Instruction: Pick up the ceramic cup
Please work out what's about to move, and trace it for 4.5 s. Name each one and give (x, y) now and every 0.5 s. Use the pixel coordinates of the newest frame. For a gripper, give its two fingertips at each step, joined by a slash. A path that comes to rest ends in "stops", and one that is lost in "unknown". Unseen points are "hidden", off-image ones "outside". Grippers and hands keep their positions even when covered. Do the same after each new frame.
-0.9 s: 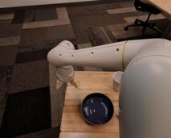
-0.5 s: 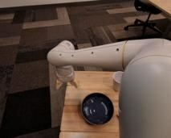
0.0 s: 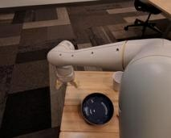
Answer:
white ceramic cup: (120, 81) (120, 81) (120, 81) (120, 81) (120, 81) (120, 81) (120, 81) (120, 81) (120, 81) (116, 78)
robot's right gripper: (60, 90)/(77, 88) (60, 90)/(77, 88) (60, 90)/(77, 88) (60, 90)/(77, 88) (67, 86)/(84, 84) (88, 78)/(104, 76) (104, 76)/(118, 71) (107, 80)/(120, 74) (106, 83)/(118, 78) (110, 77)/(111, 77)

